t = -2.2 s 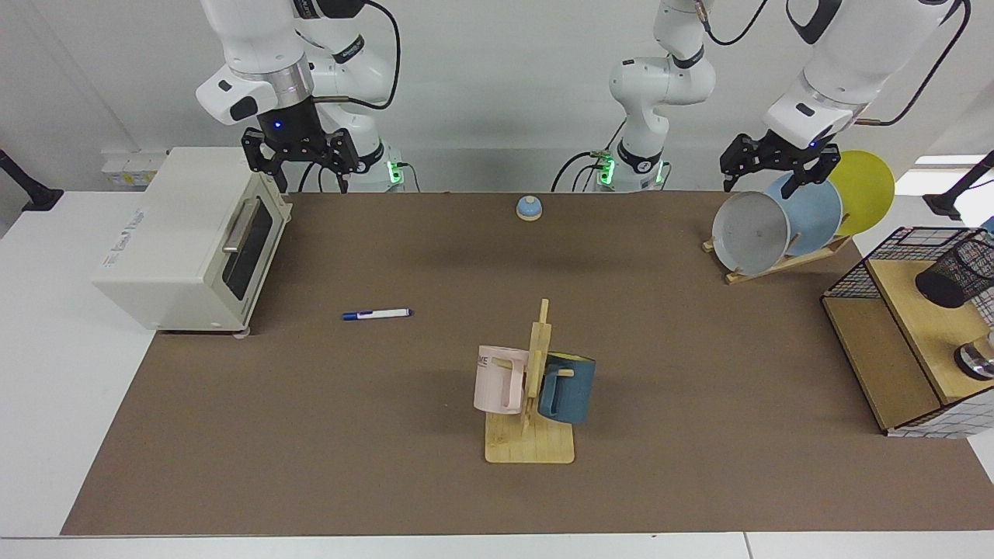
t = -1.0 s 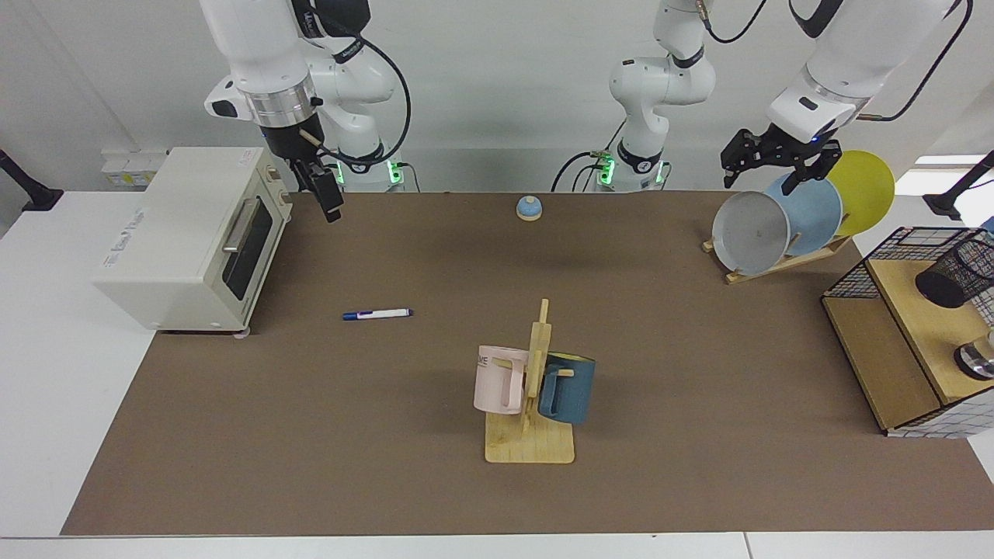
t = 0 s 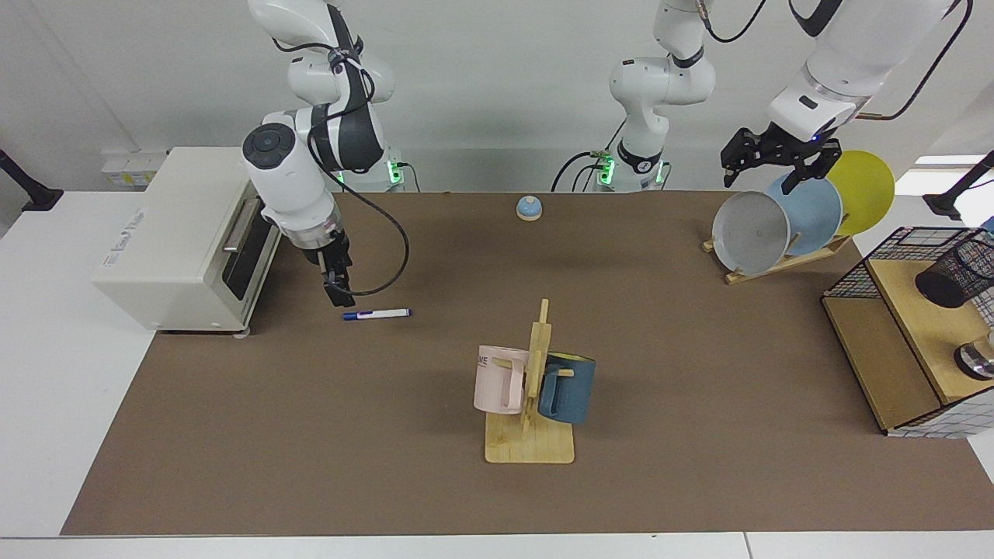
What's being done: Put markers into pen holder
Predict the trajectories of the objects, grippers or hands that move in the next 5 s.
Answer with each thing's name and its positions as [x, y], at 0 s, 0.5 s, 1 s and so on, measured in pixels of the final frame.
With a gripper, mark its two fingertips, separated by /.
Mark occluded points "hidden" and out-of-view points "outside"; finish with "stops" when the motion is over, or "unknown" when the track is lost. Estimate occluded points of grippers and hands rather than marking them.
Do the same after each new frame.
white marker with blue cap: [377, 314] [377, 314] [377, 314] [377, 314] [376, 318] [376, 320] [370, 292] [393, 240] [440, 185] [500, 165] [534, 183]
robot's left gripper: [728, 184]/[783, 191] [728, 184]/[782, 190] [727, 183]/[781, 190] [727, 183]/[781, 190] [726, 183]/[781, 190] [728, 183]/[782, 189] [727, 182]/[781, 189] [726, 182]/[780, 189] [723, 177]/[777, 194] [698, 165]/[733, 205] [667, 160]/[690, 201]
robot's right gripper: [348, 267]/[351, 304] [366, 287]/[369, 322] [370, 297]/[372, 331] [371, 303]/[373, 336] [372, 315]/[373, 332] [373, 320]/[373, 326] [366, 296]/[367, 302] [375, 233]/[376, 239] [433, 187]/[434, 193] [497, 168]/[498, 173] [531, 184]/[531, 190]

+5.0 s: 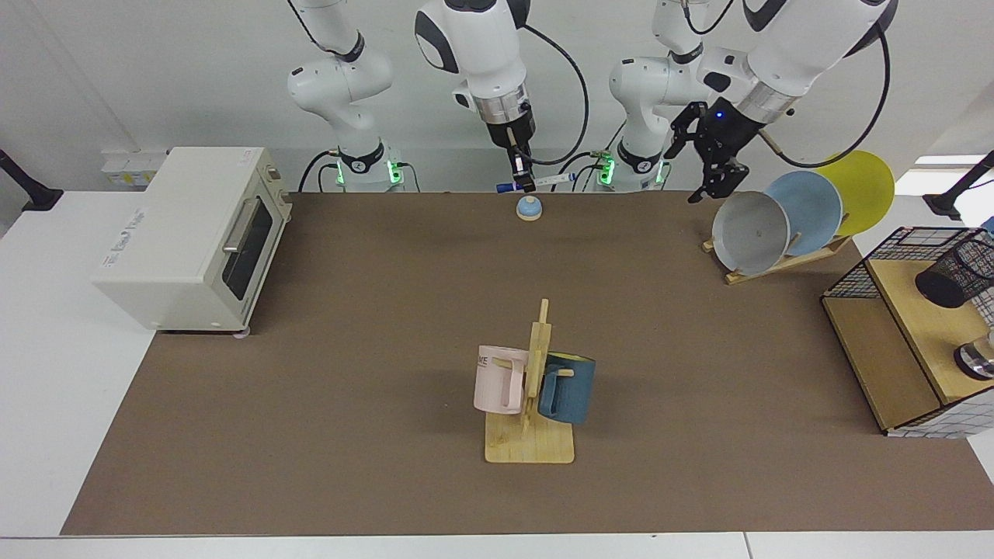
white marker with blue cap: [534, 183] [557, 185] [566, 182] [568, 182] [568, 184] [568, 185] [569, 186] [592, 193] [651, 210] [752, 218] [875, 208]
robot's left gripper: [667, 160]/[690, 201] [607, 163]/[622, 197] [582, 166]/[594, 198] [574, 168]/[583, 195] [575, 178]/[580, 191] [577, 181]/[579, 188] [576, 178]/[580, 186] [592, 185]/[597, 192] [655, 203]/[662, 210] [753, 210]/[762, 215] [896, 188]/[908, 192]
robot's right gripper: [531, 184]/[531, 190] [554, 185]/[555, 191] [563, 181]/[563, 187] [564, 182]/[565, 188] [564, 182]/[565, 188] [565, 183]/[566, 189] [561, 176]/[565, 197] [521, 171]/[542, 201] [416, 201]/[451, 223] [325, 215]/[374, 225] [299, 209]/[352, 215]

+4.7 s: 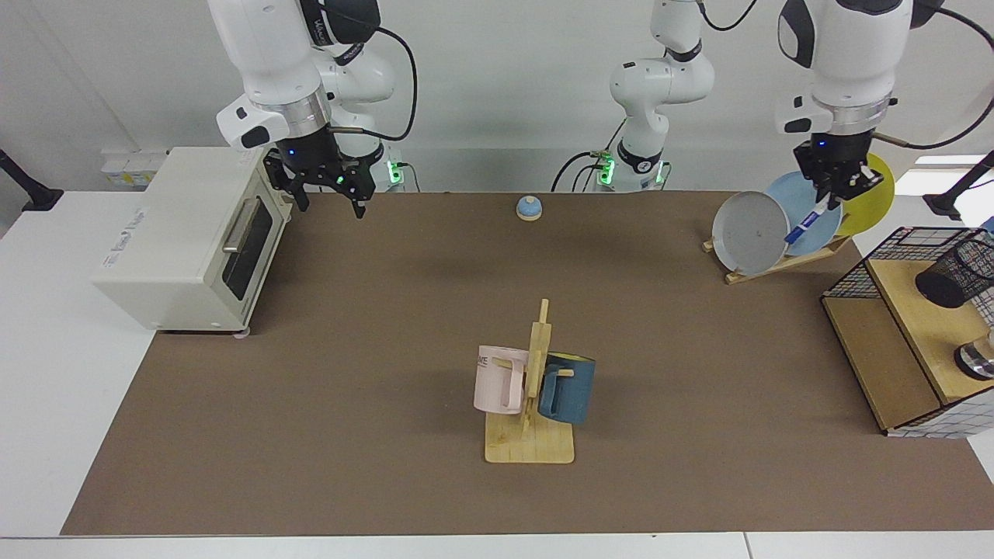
white marker with blue cap: [812, 217] [934, 198] hidden hidden hidden hidden [991, 252] [986, 254] [977, 261] [972, 265] [965, 273]
robot's left gripper: [821, 202]/[831, 208] [962, 170]/[975, 174] outside outside outside outside outside outside outside outside outside
robot's right gripper: [308, 209]/[360, 215] [292, 207]/[346, 210] [285, 193]/[340, 197] [287, 192]/[342, 196] [288, 185]/[343, 189] stops

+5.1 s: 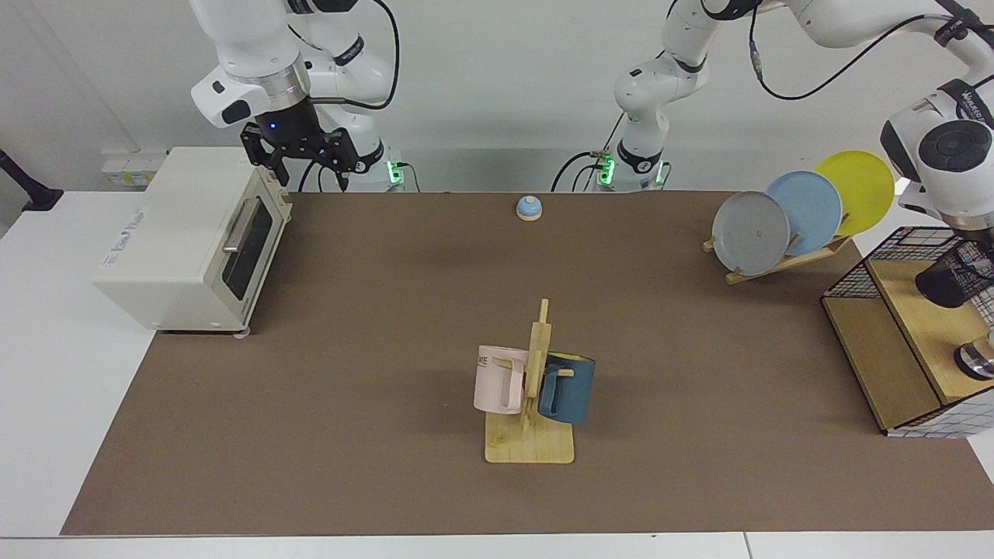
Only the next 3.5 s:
robot's left gripper: [992, 244]/outside outside outside [894, 180]/[938, 210] [818, 178]/[876, 200] [747, 185]/[805, 198] stops

